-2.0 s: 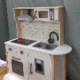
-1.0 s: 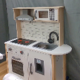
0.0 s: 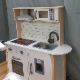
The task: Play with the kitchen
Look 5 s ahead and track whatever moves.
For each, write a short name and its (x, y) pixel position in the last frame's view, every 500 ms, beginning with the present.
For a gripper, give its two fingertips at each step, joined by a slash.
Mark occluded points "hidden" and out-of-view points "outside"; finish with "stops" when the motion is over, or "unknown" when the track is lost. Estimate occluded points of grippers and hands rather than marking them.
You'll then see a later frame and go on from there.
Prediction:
gripper: (3, 42)/(7, 45) (7, 38)/(10, 41) (9, 35)/(12, 40) (12, 35)/(13, 41) (14, 34)/(15, 41) (18, 32)/(18, 39) (21, 30)/(21, 37) (25, 31)/(23, 38) (29, 32)/(26, 39) (34, 34)/(29, 40) (37, 37)/(32, 42)

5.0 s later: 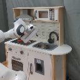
small steel pot: (43, 47) (43, 47) (43, 47) (43, 47) (43, 47) (43, 47) (43, 47) (43, 45) (42, 42) (42, 41) (40, 39)
gripper: (37, 37)/(32, 42) (41, 41)/(35, 45) (43, 43)/(37, 46) (43, 45)/(36, 47) (44, 46)/(37, 48) (43, 46)/(37, 49) (40, 48)/(39, 48) (38, 45)/(38, 45) (37, 44)/(37, 44) (37, 43)/(37, 43) (35, 41)/(35, 41)

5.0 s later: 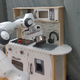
small steel pot: (40, 39) (37, 37) (34, 36) (28, 35) (26, 35) (24, 34) (22, 34) (20, 37) (20, 38) stops
gripper: (35, 41)/(35, 41) (32, 39)/(32, 39) (29, 38)/(29, 38) (24, 36)/(24, 36) (21, 36)/(21, 36) (21, 36)/(21, 36) (17, 35)/(17, 35) (15, 38)/(15, 38) (18, 37)/(13, 40) (19, 34)/(14, 38) (18, 33)/(13, 37)

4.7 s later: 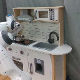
gripper: (19, 34)/(13, 38) (18, 33)/(13, 37) (17, 31)/(13, 36) (17, 30)/(13, 35) (16, 29)/(13, 35) (15, 28)/(12, 34) (13, 28)/(10, 34) (11, 28)/(9, 34) (9, 28)/(7, 34) (7, 28)/(6, 35) (5, 28)/(5, 35)

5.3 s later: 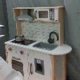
gripper: (4, 27)/(4, 34) (1, 26)/(2, 34) outside outside outside outside outside/(1, 40) outside/(1, 43) outside/(2, 47) outside/(4, 49) (1, 45)/(5, 51)

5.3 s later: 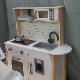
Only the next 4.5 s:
gripper: (2, 45)/(6, 51) (3, 45)/(6, 51) (3, 45)/(7, 51) (4, 45)/(8, 51) (5, 45)/(8, 51) (7, 46)/(10, 52) (8, 47)/(11, 53) (8, 46)/(11, 52) (8, 47)/(11, 53) (8, 48)/(10, 51)

